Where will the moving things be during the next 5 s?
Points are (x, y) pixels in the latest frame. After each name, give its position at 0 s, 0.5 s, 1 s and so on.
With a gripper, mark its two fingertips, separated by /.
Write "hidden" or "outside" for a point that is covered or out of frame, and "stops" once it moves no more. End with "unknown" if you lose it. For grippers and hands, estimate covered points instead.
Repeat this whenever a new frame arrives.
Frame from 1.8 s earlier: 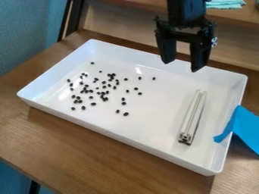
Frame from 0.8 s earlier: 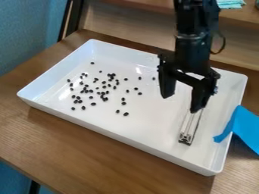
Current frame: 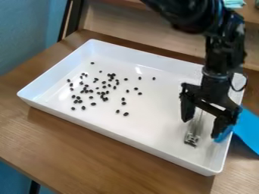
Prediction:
aluminium extrusion bar: (199, 119) (206, 121) (207, 118) (182, 107) (142, 94) (124, 85) (117, 77) (99, 72) (83, 72) (101, 75) (140, 80)
white plastic tray: (138, 103) (139, 102) (142, 100) (143, 97) (143, 96) (145, 95) (147, 93) (147, 94) (145, 96) stops
black beans: (102, 90) (102, 89) (106, 86) (108, 83) (105, 81) (102, 78) (101, 75) (91, 71) (81, 72) (77, 73) (77, 73)
blue tape strip: (244, 128) (244, 127) (244, 125) (243, 123) (242, 122) (242, 122) (243, 121) (243, 121) (244, 123) stops
black robot gripper: (187, 121)/(215, 137) (193, 127)/(207, 135) (194, 124)/(207, 131) (168, 112)/(180, 120) (127, 99)/(139, 106) (110, 90)/(121, 96) (103, 82)/(114, 88) (87, 76)/(98, 82) (70, 76)/(81, 81) (88, 78)/(99, 84) (127, 84)/(139, 90)

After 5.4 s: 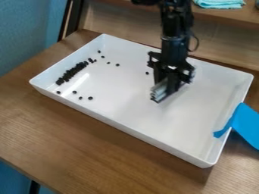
aluminium extrusion bar: (172, 84) (168, 85) (143, 80) (104, 62) (92, 58) (108, 62) (124, 67) (116, 64) (111, 62) (108, 62) (105, 62)
black beans: (78, 73) (78, 73) (77, 73) (77, 73) (77, 73) (77, 73) (77, 73) (76, 73) (75, 73) (73, 74) (71, 75)
black robot gripper: (159, 88)/(172, 94) (156, 89)/(168, 96) (131, 84)/(142, 90) (92, 66)/(103, 72) (80, 62)/(91, 67) (96, 66)/(107, 72) (111, 71)/(123, 77) (104, 68)/(115, 73) (99, 66)/(110, 72) (95, 67)/(106, 73) (91, 68)/(103, 74)

